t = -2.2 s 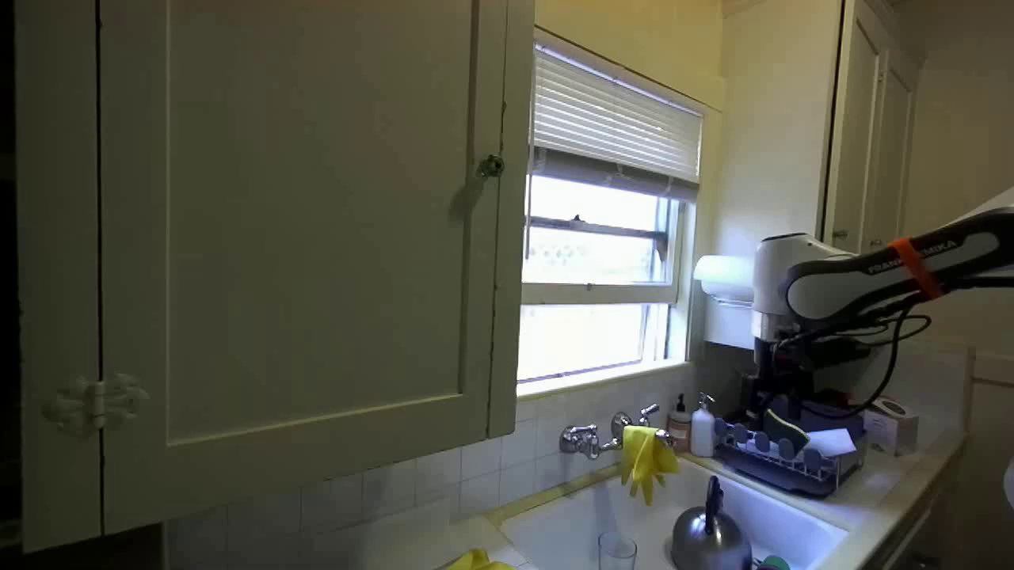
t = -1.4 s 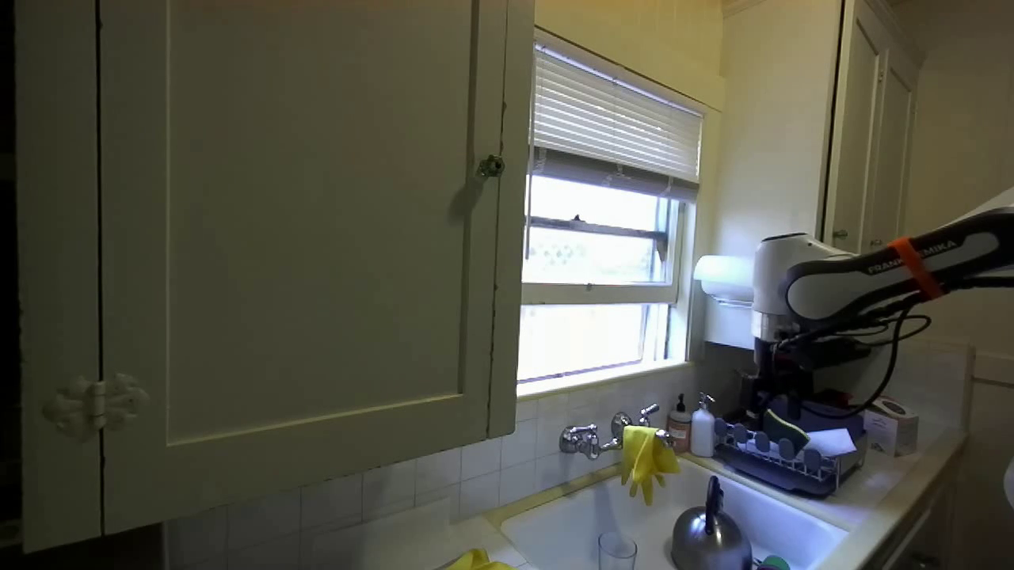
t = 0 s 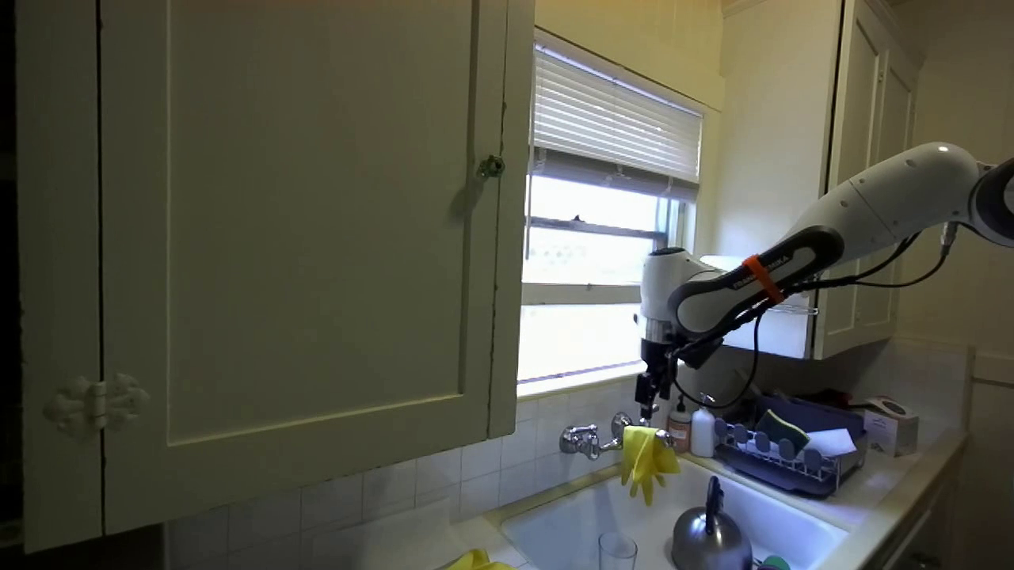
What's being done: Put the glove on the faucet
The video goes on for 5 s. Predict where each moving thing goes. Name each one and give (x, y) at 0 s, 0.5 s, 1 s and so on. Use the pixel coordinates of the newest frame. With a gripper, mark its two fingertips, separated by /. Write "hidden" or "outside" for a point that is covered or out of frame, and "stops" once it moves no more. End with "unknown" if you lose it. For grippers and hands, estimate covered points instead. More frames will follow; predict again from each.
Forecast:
gripper: (666, 398)/(649, 417) (616, 426)/(605, 440) (581, 468)/(574, 480) (565, 466)/(550, 469) (549, 505)/(525, 499) (545, 512)/(521, 506) (524, 526)/(500, 522) (502, 543)/(477, 541) (486, 548)/(470, 546) (475, 552)/(473, 552) (477, 525)/(476, 525)

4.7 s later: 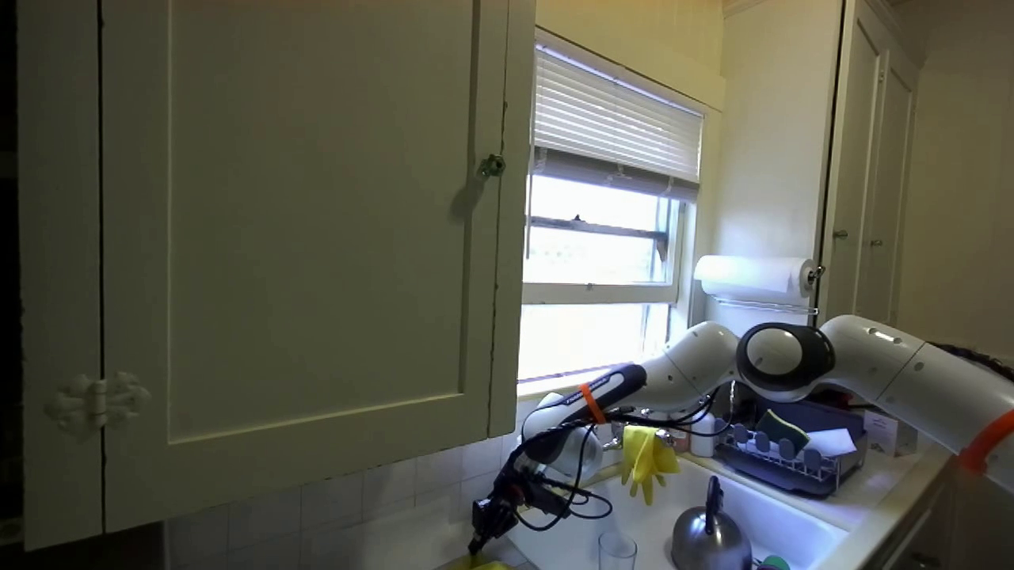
yellow rubber glove: (477, 567) (489, 551) (505, 540) (512, 541) (511, 544) (508, 547) (501, 538) (513, 504) (513, 481) (526, 481) (550, 453)
white paper towel: (406, 548) (420, 541) (450, 537) (461, 542) stops
gripper: (474, 552)/(474, 552) (486, 499)/(486, 499) (519, 490)/(518, 490) (532, 496)/(531, 495) (533, 506)/(532, 507) (525, 517)/(524, 517) (511, 490)/(511, 490) (509, 449)/(508, 449) (516, 419)/(516, 419) (523, 410)/(522, 410) (559, 386)/(558, 386)

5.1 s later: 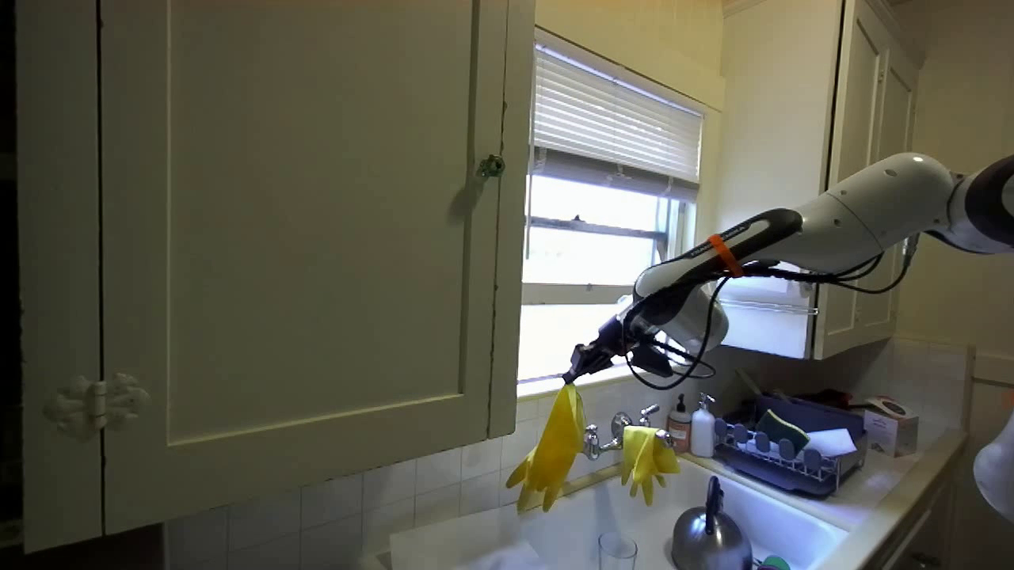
yellow rubber glove: (553, 450) (593, 434) (618, 418) (636, 431) (641, 433) (646, 429) stops
gripper: (566, 383)/(565, 382) (582, 373)/(581, 373) (623, 367)/(623, 366) (642, 371)/(641, 371) (656, 377)/(655, 376) (672, 372)/(671, 371) (671, 369)/(670, 369) (679, 374)/(678, 374) (672, 377)/(671, 377) (669, 390)/(669, 390) (674, 398)/(671, 396)

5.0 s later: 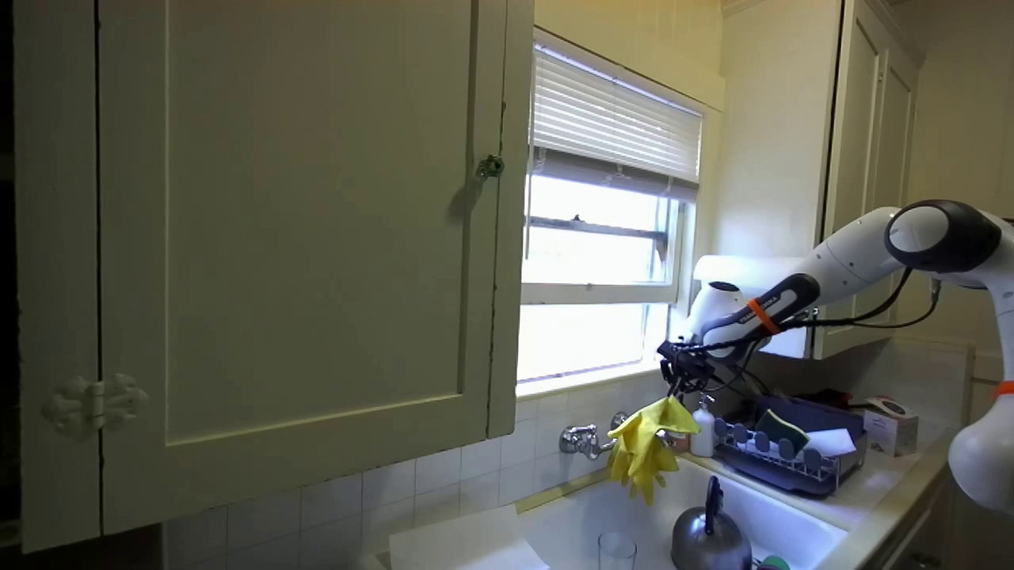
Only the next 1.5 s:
yellow rubber glove: (650, 432) (636, 458) stops
gripper: (674, 398)/(671, 396) (683, 401)/(663, 390) (702, 377)/(670, 362) (743, 353)/(706, 343)

